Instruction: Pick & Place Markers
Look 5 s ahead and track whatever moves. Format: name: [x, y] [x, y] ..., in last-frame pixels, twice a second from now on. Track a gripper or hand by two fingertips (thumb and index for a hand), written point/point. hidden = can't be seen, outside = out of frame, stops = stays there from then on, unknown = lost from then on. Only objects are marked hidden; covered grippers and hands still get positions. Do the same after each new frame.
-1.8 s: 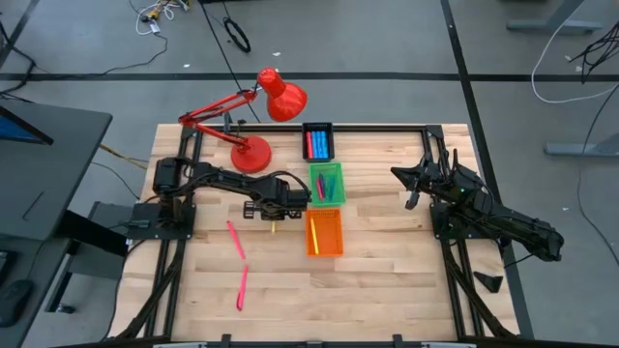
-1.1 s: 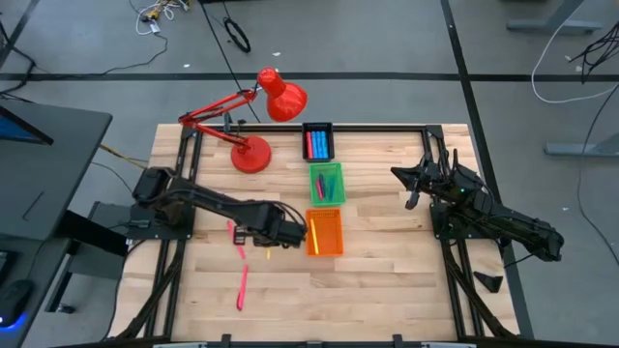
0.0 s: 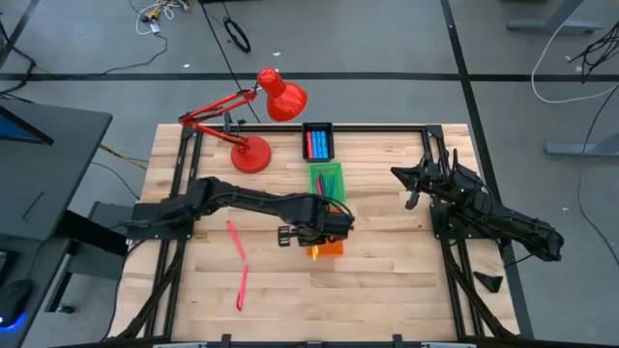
yellow marker: [313, 240] [322, 237] stops
robot's left gripper: [312, 241]/[313, 241] [321, 238]/[323, 238] [321, 235]/[327, 234] [313, 239]/[329, 240] [312, 237]/[328, 239] [308, 237]/[324, 239] [293, 233]/[309, 233] [266, 239]/[282, 235] [240, 249]/[256, 243] [229, 248]/[245, 242] [232, 247]/[247, 241]

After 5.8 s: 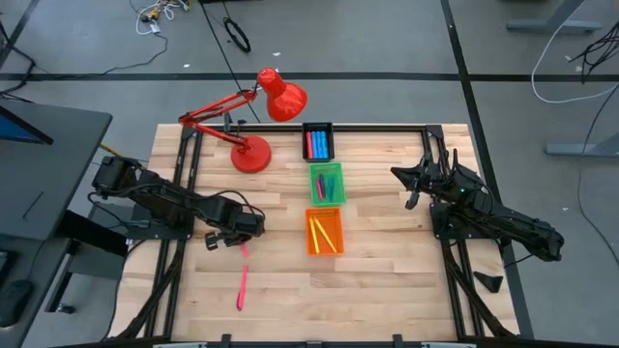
pink marker: [240, 239] [239, 238] [238, 238] [240, 239] [268, 239] [303, 235] [317, 229] [322, 229] stops
robot's left gripper: [240, 244]/[242, 243] [239, 242]/[240, 241] [236, 242]/[238, 242] [236, 244]/[238, 244] [263, 244]/[264, 244] [306, 237]/[308, 237] [319, 229]/[320, 229] [321, 232]/[322, 232] [322, 235]/[326, 234] [318, 235]/[333, 233] [319, 228]/[334, 228]

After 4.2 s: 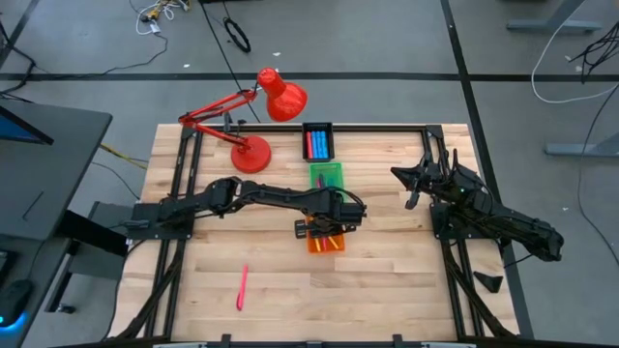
robot's left gripper: [320, 235]/[330, 234] [319, 231]/[335, 229] [317, 229]/[332, 228] [314, 226]/[330, 226] [313, 236]/[323, 248] [292, 240]/[289, 256] [261, 248]/[247, 257] [246, 262]/[230, 263] [248, 272]/[232, 272] [249, 276]/[233, 276] [246, 278]/[237, 277]

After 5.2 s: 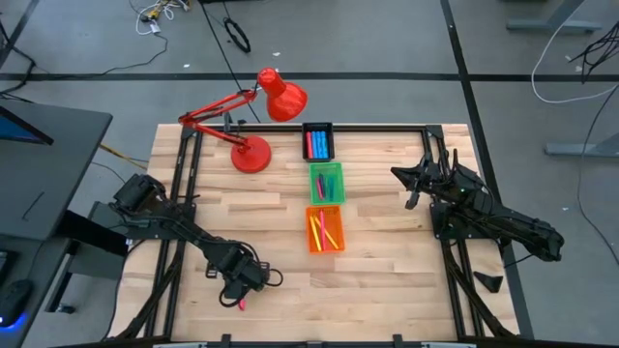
pink marker: [242, 288] [240, 289] [247, 279] [248, 262] [244, 253] [257, 243] [289, 233] [320, 227] [323, 228] [327, 229] [330, 229]
robot's left gripper: [242, 279]/[237, 279] [240, 281]/[238, 281] [243, 275]/[242, 277] [238, 266]/[239, 267] [240, 262]/[241, 262] [248, 253]/[249, 253] [291, 236]/[293, 235] [324, 237]/[325, 236] [331, 240]/[332, 239] [331, 237]/[335, 236] [323, 236]/[333, 235]

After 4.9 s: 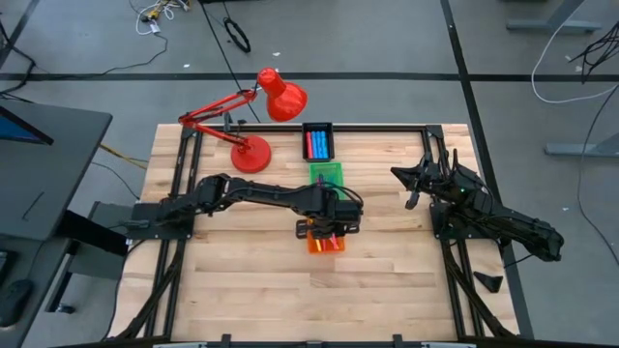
robot's left gripper: [327, 236]/[335, 235] [312, 226]/[327, 231] [315, 232]/[320, 254] [301, 239]/[301, 260] [272, 202]/[273, 223] [256, 199]/[256, 220] [251, 200]/[251, 221] [246, 197]/[247, 218] [241, 193]/[241, 214] stops

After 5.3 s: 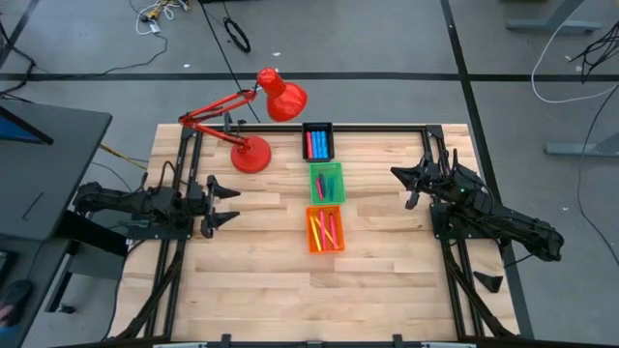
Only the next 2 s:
human hand: [0, 317]/[10, 307] [0, 302]/[6, 285] stops

